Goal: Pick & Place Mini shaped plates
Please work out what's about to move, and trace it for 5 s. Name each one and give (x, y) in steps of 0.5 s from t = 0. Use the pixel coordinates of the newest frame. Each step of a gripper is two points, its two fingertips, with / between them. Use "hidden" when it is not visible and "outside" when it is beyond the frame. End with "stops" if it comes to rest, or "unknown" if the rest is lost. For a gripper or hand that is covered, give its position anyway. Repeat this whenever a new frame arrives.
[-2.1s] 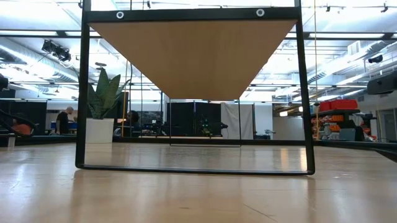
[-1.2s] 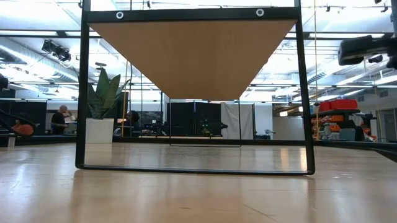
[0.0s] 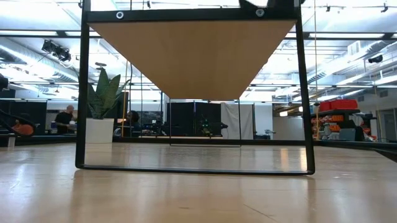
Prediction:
black robot gripper: outside outside outside outside outside outside outside outside outside (282, 41)/(308, 34) (323, 41)/(351, 30)

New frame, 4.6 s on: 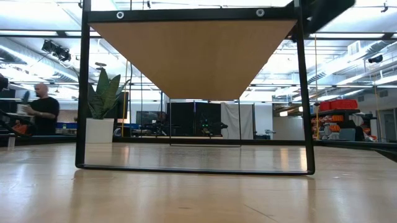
black robot gripper: (282, 41)/(308, 34) (334, 42)/(362, 28) outside outside outside outside outside outside outside outside outside

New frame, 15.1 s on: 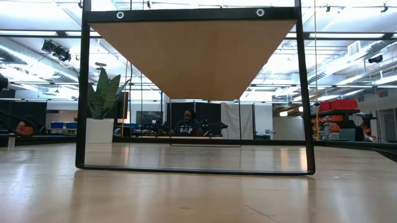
dark shaped plate: (392, 155) (392, 155) (392, 155) (391, 165) (391, 159) (388, 157) hidden hidden hidden hidden hidden

